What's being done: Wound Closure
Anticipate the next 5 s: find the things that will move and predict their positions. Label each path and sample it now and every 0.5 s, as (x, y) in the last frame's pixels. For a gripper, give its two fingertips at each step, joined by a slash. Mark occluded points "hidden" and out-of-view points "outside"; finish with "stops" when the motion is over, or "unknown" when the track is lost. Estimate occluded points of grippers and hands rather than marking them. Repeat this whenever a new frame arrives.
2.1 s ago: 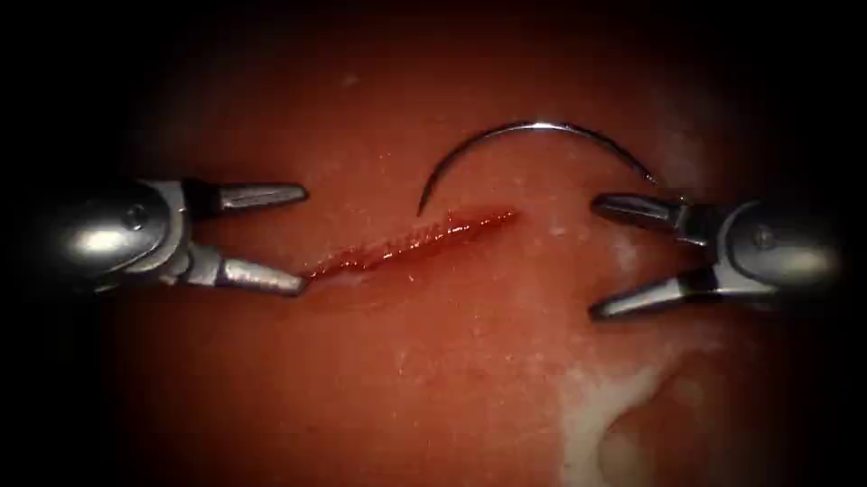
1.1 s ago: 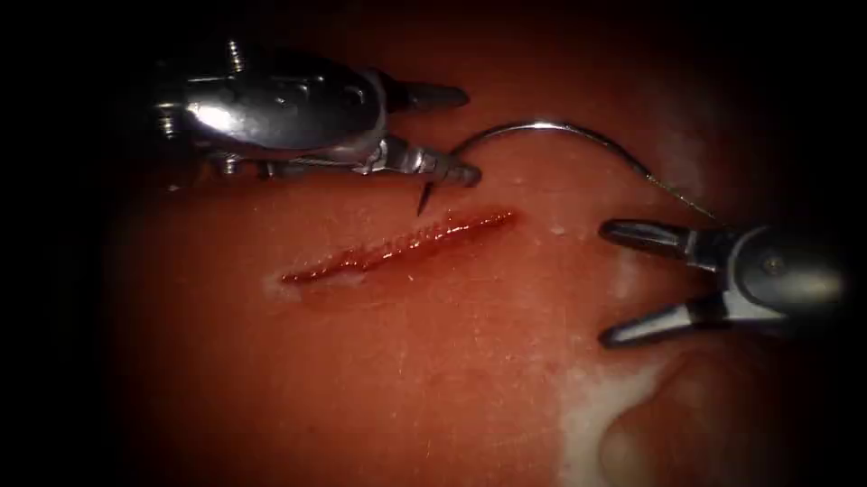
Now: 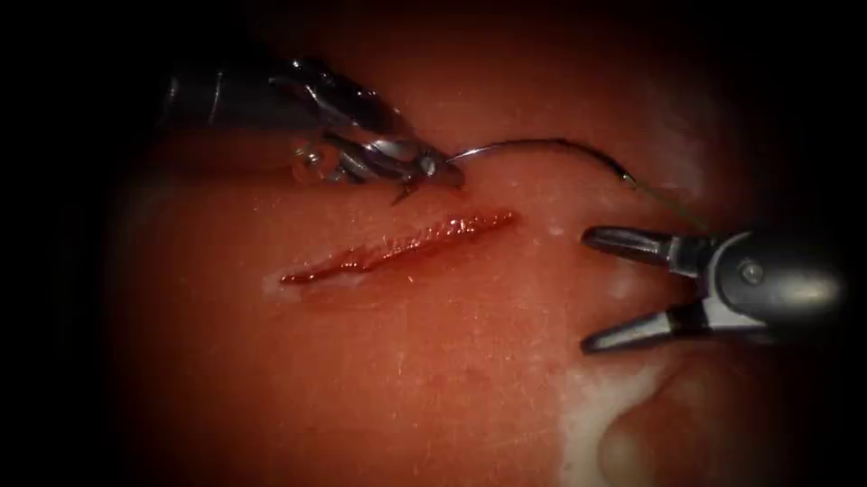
curved suture needle: (512, 154) (480, 114) (454, 150) (464, 170) (470, 171) (473, 167) (453, 166) (426, 160) (390, 139) (337, 130) (323, 132)
left gripper: (458, 173)/(462, 183) (447, 165)/(447, 170) (433, 208)/(433, 214) (442, 229)/(442, 234) (447, 211)/(456, 224) (450, 160)/(481, 192) (346, 178)/(364, 239) (250, 216)/(252, 302) (297, 265)/(302, 347) (337, 302)/(344, 381) (343, 306)/(349, 384)
right gripper: (581, 237)/(581, 346) (589, 198)/(569, 300) (590, 99)/(546, 172) (528, 71)/(481, 140) (505, 77)/(466, 133) (488, 86)/(473, 115) (448, 76)/(440, 103) (400, 62)/(395, 93) (342, 47)/(342, 83) (288, 41)/(287, 73) (274, 48)/(274, 81)

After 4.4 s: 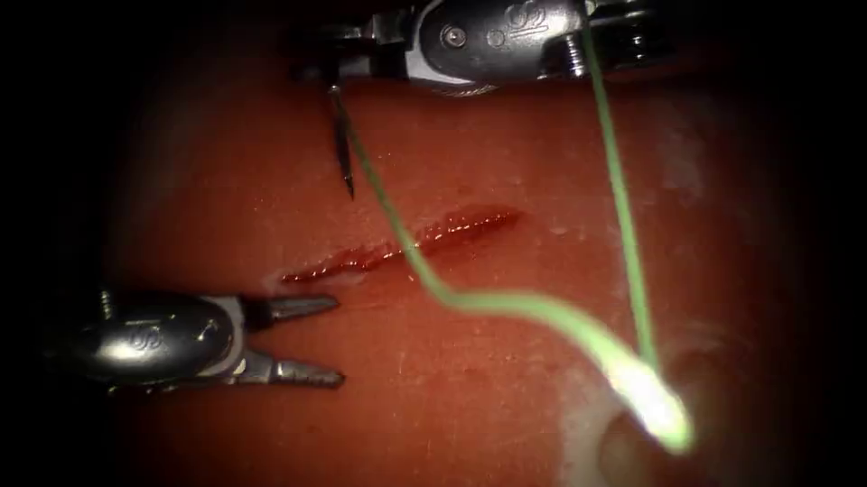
curved suture needle: (340, 130) (326, 131) (311, 133) (298, 139) (294, 162) (309, 199) (320, 237) (331, 275) (335, 282) (335, 295) (345, 283)
left gripper: (336, 302)/(343, 380) (342, 305)/(348, 383) (348, 308)/(352, 386) (351, 311)/(356, 388) (347, 313)/(352, 387) (333, 310)/(340, 383) (332, 311)/(337, 383) (329, 314)/(335, 386) stops
right gripper: (291, 39)/(290, 72) (277, 46)/(276, 79) (263, 54)/(263, 87) (251, 66)/(251, 100) (247, 100)/(249, 133) (261, 143)/(266, 177) (270, 188)/(275, 222) (284, 227)/(290, 261) (292, 240)/(298, 276) (293, 255)/(301, 294) (305, 243)/(311, 284)

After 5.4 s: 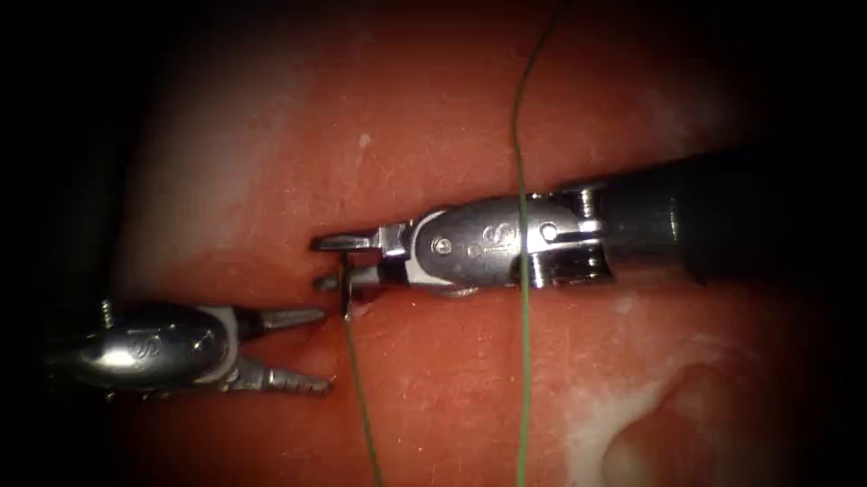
curved suture needle: (347, 284) (352, 294) (353, 278) (347, 221) (339, 193) (337, 187) (339, 173) (345, 155) (342, 143) (332, 136) (313, 142)
left gripper: (325, 315)/(331, 387) (327, 314)/(332, 387) (329, 315)/(334, 388) (333, 317)/(337, 389) (333, 318)/(339, 391) (333, 319)/(340, 392) (336, 321)/(342, 393) stops
right gripper: (310, 245)/(314, 284) (320, 262)/(324, 298) (322, 248)/(326, 283) (316, 189)/(320, 222) (306, 156)/(310, 189) (302, 142)/(306, 176) (303, 126)/(307, 160) (307, 105)/(309, 140) (310, 81)/(310, 112) (299, 63)/(297, 90) (275, 69)/(274, 91)

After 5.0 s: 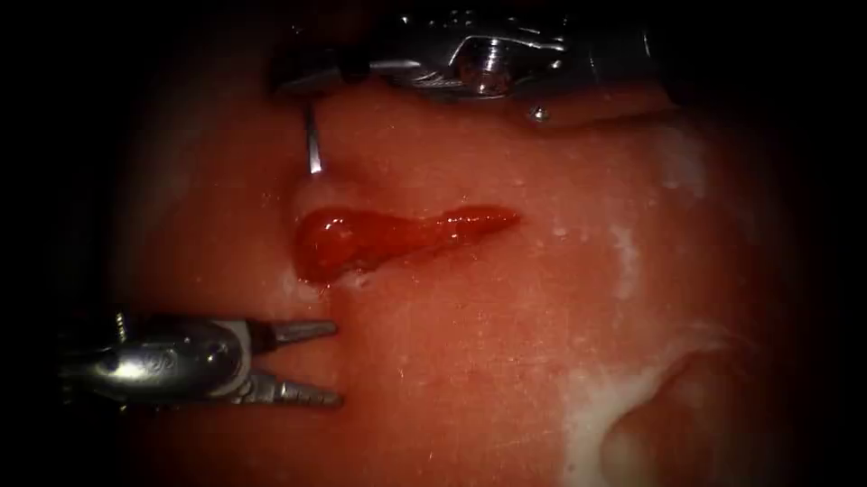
curved suture needle: (313, 142) (320, 166) (325, 149) (321, 165) (316, 173) (316, 206) (324, 221) (325, 221) (331, 221) (348, 265) (340, 267)
left gripper: (337, 327)/(343, 399) (336, 329)/(340, 400) (336, 329)/(340, 400) (335, 331)/(339, 402) (335, 333)/(339, 403) (335, 333)/(340, 403) (336, 334)/(340, 404) (336, 335)/(340, 405) (334, 337)/(339, 407) (333, 337)/(338, 407) (370, 350)/(362, 429)
right gripper: (275, 69)/(274, 91) (272, 107)/(275, 126) (283, 77)/(286, 93) (279, 108)/(280, 123) (274, 131)/(276, 146) (272, 172)/(274, 187) (289, 137)/(296, 182) (279, 112)/(284, 173) (271, 118)/(273, 148) (289, 171)/(290, 190) (370, 111)/(374, 155)

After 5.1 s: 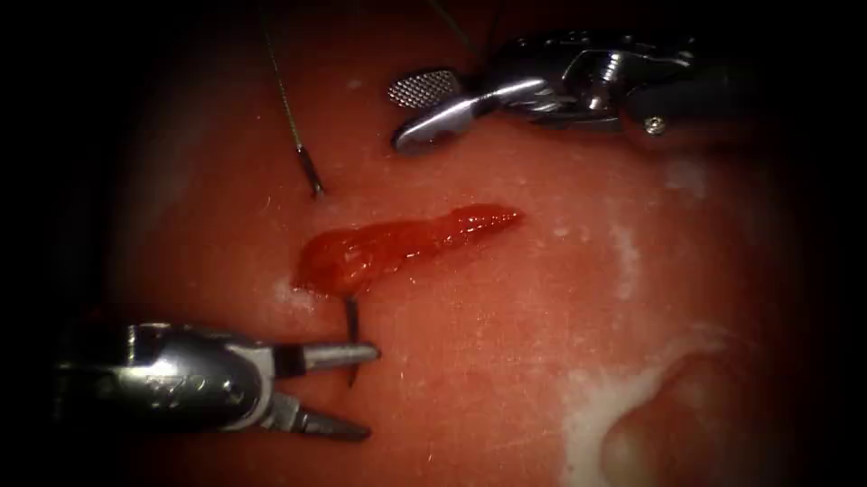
curved suture needle: (337, 265) (337, 265) (337, 272) (331, 272) (332, 278) (323, 270) (294, 238) (261, 151) (243, 102) (288, 164) (305, 187)
left gripper: (379, 353)/(368, 434) (367, 291)/(367, 367) (367, 317)/(370, 348) (355, 313)/(359, 344) (355, 313)/(360, 341) (351, 298)/(357, 321) (317, 258)/(319, 292) (287, 181)/(288, 228) (275, 144)/(276, 193) (318, 230)/(319, 268) (341, 272)/(345, 296)
right gripper: (389, 93)/(394, 143) (378, 89)/(383, 145) (366, 116)/(366, 130) (314, 202)/(316, 218) (323, 241)/(325, 254) (332, 248)/(333, 258) (332, 248)/(333, 258) (333, 248)/(334, 258) (339, 247)/(346, 271) (372, 172)/(380, 222) (370, 137)/(373, 172)

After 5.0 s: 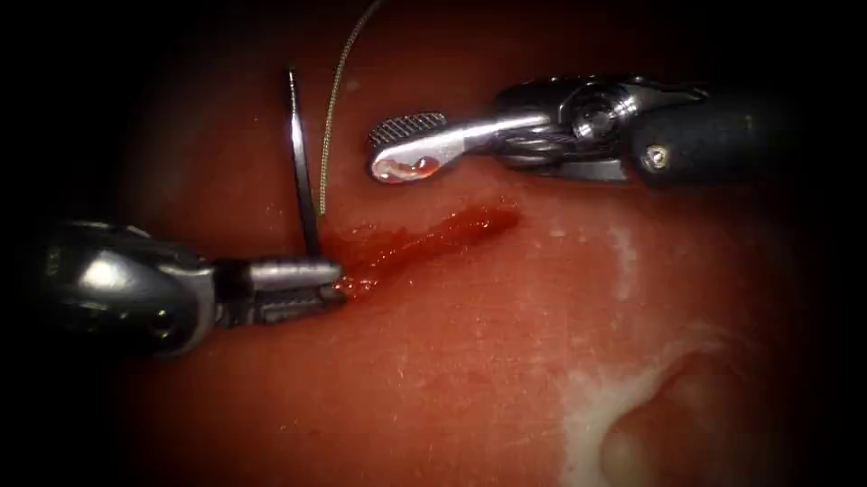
curved suture needle: (305, 187) (317, 198) (321, 199) (320, 202) (333, 176) (379, 228) (387, 230) (377, 241) (356, 232) (336, 223) (320, 216)
left gripper: (341, 272)/(345, 296) (347, 285)/(345, 314) (354, 288)/(354, 315) (352, 288)/(352, 318) (279, 202)/(301, 315) (289, 251)/(294, 354) (305, 240)/(315, 320) (331, 219)/(355, 273) (330, 230)/(346, 267) (330, 241)/(337, 262) (329, 250)/(329, 257)
right gripper: (370, 137)/(373, 172) (329, 141)/(328, 160) (293, 154)/(286, 177) (279, 156)/(275, 166) (308, 131)/(305, 141) (343, 154)/(346, 174) (349, 145)/(355, 169) (333, 143)/(341, 176) (308, 117)/(319, 177) (283, 91)/(297, 179) (263, 70)/(279, 180)

